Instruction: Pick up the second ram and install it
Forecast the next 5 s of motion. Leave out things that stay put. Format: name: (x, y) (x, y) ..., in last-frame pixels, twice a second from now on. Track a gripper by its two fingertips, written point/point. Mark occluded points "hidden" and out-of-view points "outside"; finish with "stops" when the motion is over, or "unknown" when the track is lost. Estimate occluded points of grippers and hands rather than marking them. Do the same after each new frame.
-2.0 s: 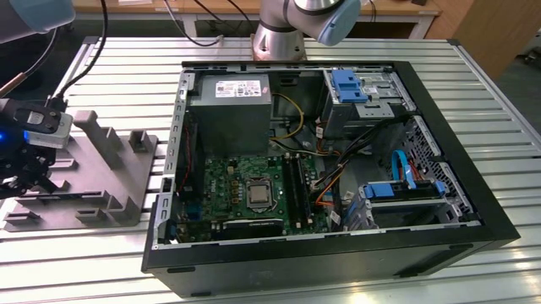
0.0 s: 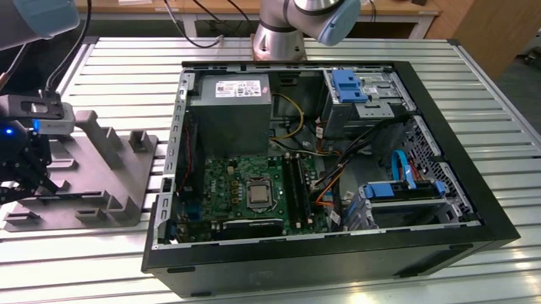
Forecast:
gripper: (54, 195)/(54, 196) (54, 194)/(54, 195) (52, 194)/(51, 195) (50, 196)/(50, 196) (51, 197)/(51, 197) (51, 197)/(51, 197) (54, 192)/(48, 202) (55, 189)/(47, 206) (57, 190)/(49, 208) stops

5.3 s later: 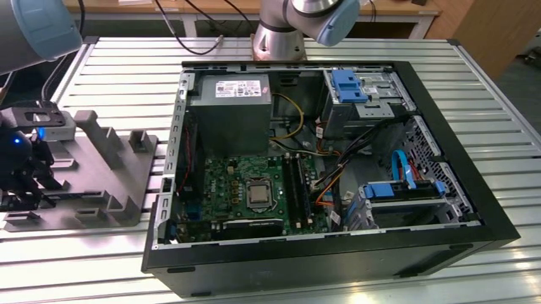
gripper: (59, 193)/(53, 210) (60, 194)/(55, 211) (60, 194)/(55, 211) (59, 198)/(57, 207) (59, 199)/(57, 205) (58, 197)/(56, 203) stops

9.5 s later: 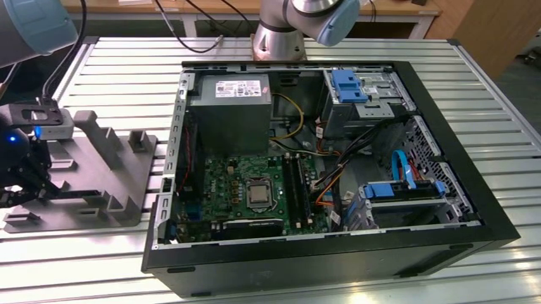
dark RAM stick: (59, 195) (59, 195) (59, 195) (59, 195) (57, 193) (54, 190) (47, 185) (43, 180) (38, 176) (33, 171) (27, 166)
gripper: (56, 197)/(55, 197) (56, 197)/(55, 197) (56, 197)/(55, 197) (56, 197)/(55, 197) (53, 194)/(53, 195) (49, 191)/(48, 192) (43, 186)/(43, 187) (37, 182)/(36, 183) (32, 178)/(32, 179) (26, 173)/(26, 174) (19, 168)/(19, 169)

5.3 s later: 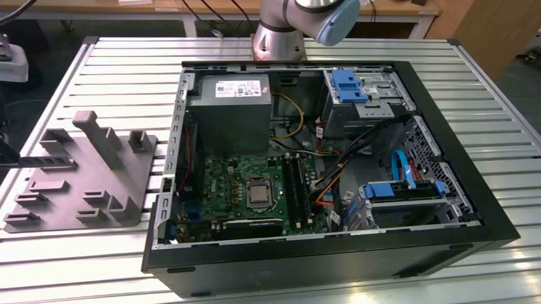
dark RAM stick: (24, 163) (16, 156) (10, 149) (5, 145) (2, 140) (0, 135) (0, 128) (0, 120) (0, 109) (0, 105) (0, 104)
gripper: (15, 165)/(15, 166) (8, 159)/(7, 159) outside outside outside outside outside outside outside outside outside

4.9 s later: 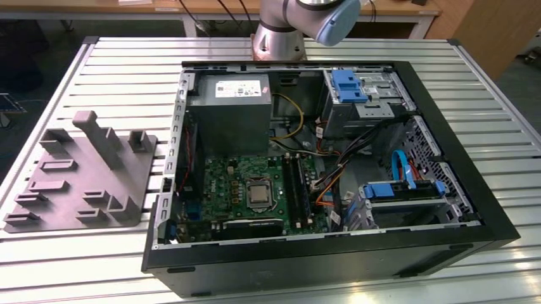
dark RAM stick: (0, 104) (0, 103) (0, 103) (9, 102) (22, 102) (43, 101) (63, 101) (83, 101) (107, 101) (127, 100) (148, 100)
gripper: outside outside outside outside (10, 105)/(9, 106) (31, 105)/(31, 106) (52, 104)/(52, 105) (77, 103)/(77, 104) (102, 103)/(101, 104) (122, 102)/(122, 103) (142, 102)/(142, 103)

